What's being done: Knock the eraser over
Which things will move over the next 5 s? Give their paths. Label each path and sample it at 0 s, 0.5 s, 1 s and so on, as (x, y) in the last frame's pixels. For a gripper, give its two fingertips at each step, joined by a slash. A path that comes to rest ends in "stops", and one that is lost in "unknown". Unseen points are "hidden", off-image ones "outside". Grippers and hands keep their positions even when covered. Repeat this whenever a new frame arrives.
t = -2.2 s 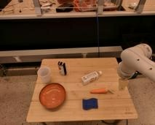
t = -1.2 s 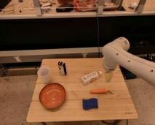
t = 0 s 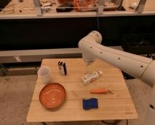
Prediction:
robot's right gripper: (90, 74)/(84, 60) (87, 73)/(80, 59) (84, 71)/(77, 57) (80, 70)/(73, 57) (77, 69)/(70, 57) (76, 68)/(68, 56) (75, 68)/(67, 56) (75, 67)/(67, 56) (75, 67)/(67, 56) stops

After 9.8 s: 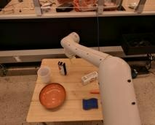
robot's right gripper: (73, 66)/(65, 55) (72, 65)/(65, 56) (72, 65)/(65, 56) (70, 64)/(65, 59) (65, 62)/(65, 62) (65, 63)/(64, 62) (64, 63)/(63, 62) (63, 63)/(62, 62) (62, 63)/(61, 62) (61, 63)/(60, 62) (60, 63)/(60, 62)

